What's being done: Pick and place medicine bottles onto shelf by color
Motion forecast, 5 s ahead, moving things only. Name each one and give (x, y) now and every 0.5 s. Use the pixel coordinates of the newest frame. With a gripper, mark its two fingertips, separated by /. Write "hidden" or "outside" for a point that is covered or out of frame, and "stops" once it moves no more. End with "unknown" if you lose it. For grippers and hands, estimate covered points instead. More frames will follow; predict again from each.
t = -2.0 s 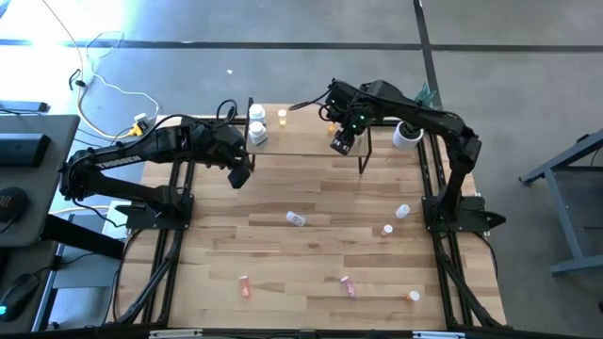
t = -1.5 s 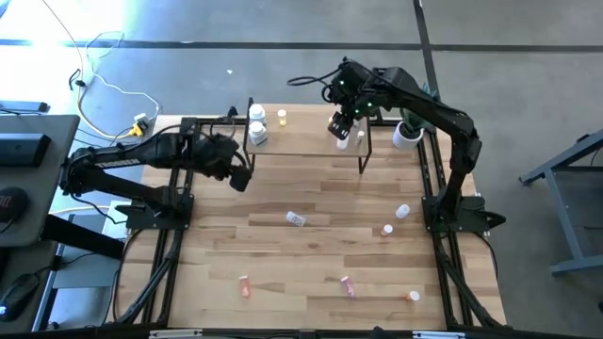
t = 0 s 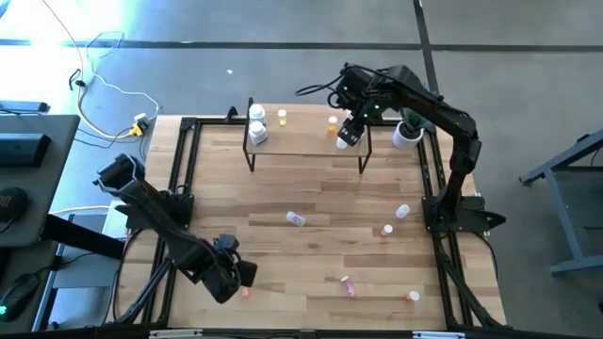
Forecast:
pink bottle with white cap: (245, 286) hidden hidden hidden hidden (267, 230) (276, 192) (291, 168) (297, 153) (299, 146) (299, 144)
robot's left gripper: (232, 267)/(246, 271) (237, 278)/(250, 281) (237, 282)/(251, 284) (236, 282)/(245, 284) (248, 271)/(253, 273) (267, 232)/(271, 235) (276, 193)/(280, 198) (293, 170)/(296, 175) (301, 150)/(303, 156) (301, 143)/(304, 149) (301, 143)/(304, 149)
robot's right gripper: (349, 132)/(356, 123) (347, 137)/(353, 128) (347, 137)/(353, 128) (347, 137)/(353, 128) (346, 139)/(352, 130) (338, 156)/(341, 147) (330, 152)/(331, 142) (317, 152)/(315, 142) (308, 144)/(305, 134) (301, 144)/(297, 133) (298, 147)/(296, 136)

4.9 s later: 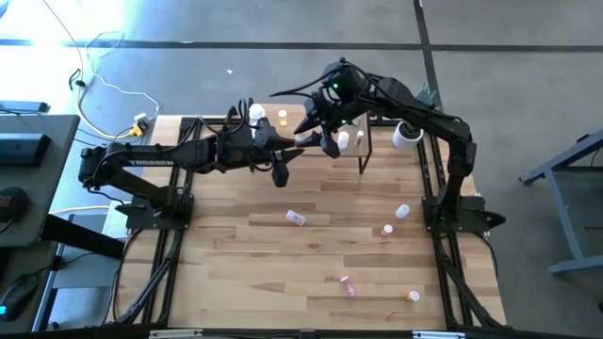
pink bottle with white cap: (299, 144) (299, 144) (299, 144) (303, 134) (307, 107) (307, 105) (306, 109) (306, 113) stops
robot's left gripper: (301, 143)/(304, 149) (301, 142)/(304, 148) (301, 142)/(304, 148) (296, 137)/(302, 150) (292, 129)/(300, 142) (290, 125)/(297, 139) (287, 123)/(294, 136) (287, 123)/(293, 137) (287, 123)/(293, 137) (284, 128)/(291, 141) (280, 145)/(285, 158)
robot's right gripper: (298, 146)/(296, 135) (298, 146)/(297, 139) (298, 146)/(297, 140) (301, 138)/(301, 133) (306, 109)/(307, 104) (304, 101)/(306, 97) (301, 111)/(304, 107) (303, 117)/(305, 113) (303, 119)/(307, 113) (303, 117)/(308, 109) (305, 113)/(310, 106)

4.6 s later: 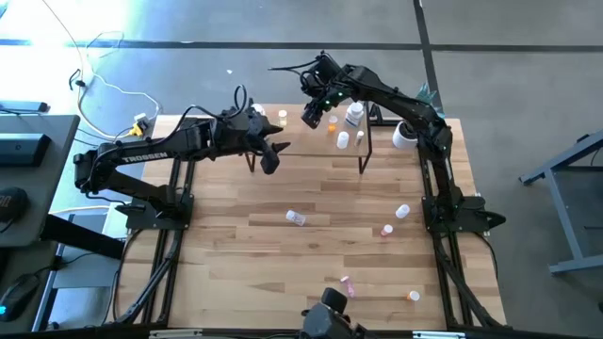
robot's left gripper: (283, 130)/(290, 143) (279, 148)/(284, 162) (270, 172)/(274, 185) (259, 198)/(262, 212) (254, 219)/(255, 234) (247, 236)/(247, 251) (248, 239)/(249, 254) (249, 240)/(250, 254) (245, 238)/(246, 252) (241, 234)/(242, 248) (240, 233)/(242, 248)
robot's right gripper: (303, 116)/(308, 108) (306, 112)/(311, 105) (305, 130)/(309, 122) (298, 155)/(302, 147) (295, 183)/(299, 173) (293, 194)/(298, 182) (290, 203)/(295, 191) (288, 212)/(295, 201) (287, 217)/(294, 207) (288, 220)/(296, 210) (291, 220)/(296, 215)

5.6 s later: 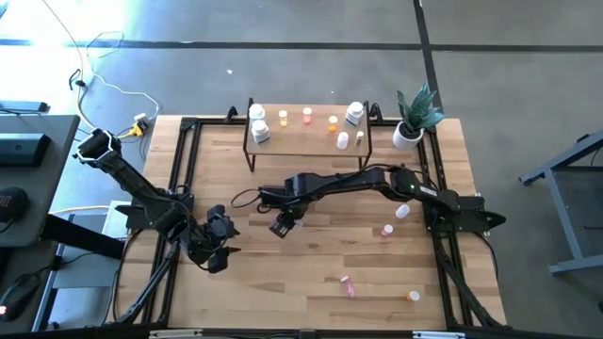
white bottle with purple label: (294, 219) hidden (270, 202) (268, 201) (258, 200) (254, 198) (252, 196) (250, 194) (251, 195) (256, 202) (260, 206)
robot's left gripper: (240, 235)/(241, 249) (243, 231)/(243, 245) (254, 227)/(251, 242) (257, 224)/(251, 239) (259, 214)/(252, 229) (255, 196)/(249, 212) (261, 197)/(257, 213) (263, 196)/(258, 210) (263, 199)/(260, 209) (266, 203)/(264, 214) (266, 207)/(265, 218)
robot's right gripper: (287, 223)/(292, 218) (274, 218)/(278, 211) (267, 210)/(271, 202) (264, 205)/(266, 196) (255, 206)/(256, 197) (250, 201)/(251, 192) (246, 198)/(249, 189) (245, 199)/(248, 190) (246, 200)/(249, 191) (252, 206)/(256, 191) (257, 211)/(258, 195)

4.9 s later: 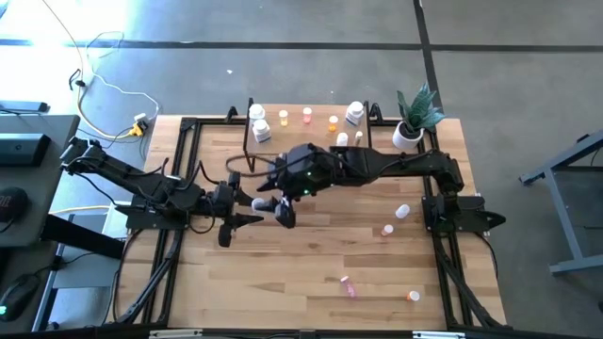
white bottle with purple label: (260, 206) (259, 206) (259, 206) (259, 205) (260, 202) (267, 181) (284, 141) (299, 121) (302, 117) (292, 128) (288, 129)
robot's left gripper: (266, 207)/(265, 218) (266, 208)/(265, 218) (266, 207)/(265, 218) (266, 207)/(264, 220) (266, 197)/(265, 216) (268, 183)/(269, 201) (267, 163)/(271, 180) (264, 146)/(270, 162) (262, 137)/(268, 152) (260, 133)/(267, 147) (260, 133)/(267, 147)
robot's right gripper: (256, 207)/(258, 191) (257, 214)/(258, 198) (258, 211)/(259, 201) (257, 210)/(259, 201) (258, 205)/(259, 197) (264, 184)/(266, 175) (280, 145)/(283, 137) (305, 113)/(309, 104) (296, 118)/(300, 111) (287, 129)/(291, 123) (286, 130)/(290, 124)

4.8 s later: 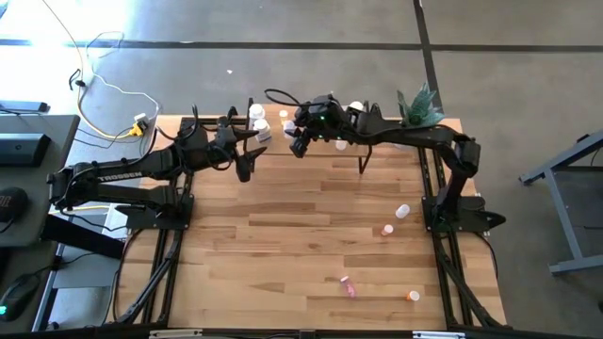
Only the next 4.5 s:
robot's left gripper: (260, 133)/(267, 147) (260, 133)/(267, 148) (259, 133)/(267, 147) (259, 133)/(266, 148) (259, 134)/(266, 148) (259, 135)/(266, 149) (253, 140)/(260, 154) (250, 152)/(255, 167) (251, 159)/(254, 174) (251, 158)/(254, 173)
robot's right gripper: (286, 131)/(290, 125) (282, 128)/(286, 122) (285, 130)/(289, 123) (288, 137)/(292, 131) (290, 138)/(295, 131) (291, 135)/(298, 125) (292, 153)/(298, 142) (307, 186)/(313, 174) (335, 199)/(341, 187) (370, 191)/(377, 179)

